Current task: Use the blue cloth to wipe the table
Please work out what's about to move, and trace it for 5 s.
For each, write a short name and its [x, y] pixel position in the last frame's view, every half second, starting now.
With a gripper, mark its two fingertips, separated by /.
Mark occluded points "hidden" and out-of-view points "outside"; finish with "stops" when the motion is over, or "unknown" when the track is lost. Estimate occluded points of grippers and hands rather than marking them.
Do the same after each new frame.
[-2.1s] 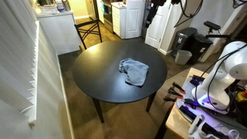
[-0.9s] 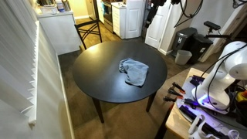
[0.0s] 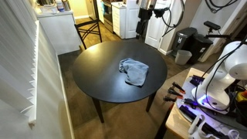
blue cloth: [134, 71] [134, 71] [134, 71] [134, 71] [134, 71] [134, 71] [134, 71] [133, 72] [130, 77] [126, 82] [125, 78]
gripper: [142, 35]/[138, 39] [132, 44]/[128, 48] [138, 49]/[134, 52] [138, 49]/[134, 53] [135, 60]/[131, 64] [135, 67]/[131, 71] [134, 67]/[131, 71] [133, 69]/[132, 70] [129, 74]/[129, 75] [124, 83]/[124, 84] [125, 75]/[124, 76]

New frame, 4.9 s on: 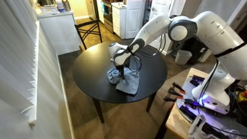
blue cloth: [124, 80] [132, 65] [144, 60] [144, 65] [137, 76] [128, 80] [119, 80] [122, 69] [124, 62] stops
gripper: [124, 77]/[124, 78] [131, 64]/[130, 65] [144, 58]/[143, 58] [144, 62]/[144, 63] [137, 73]/[137, 74] [128, 82]/[128, 83] [117, 78]/[117, 79] [118, 63]/[118, 64] [123, 60]/[123, 61] [124, 59]/[122, 62] [126, 56]/[123, 61]

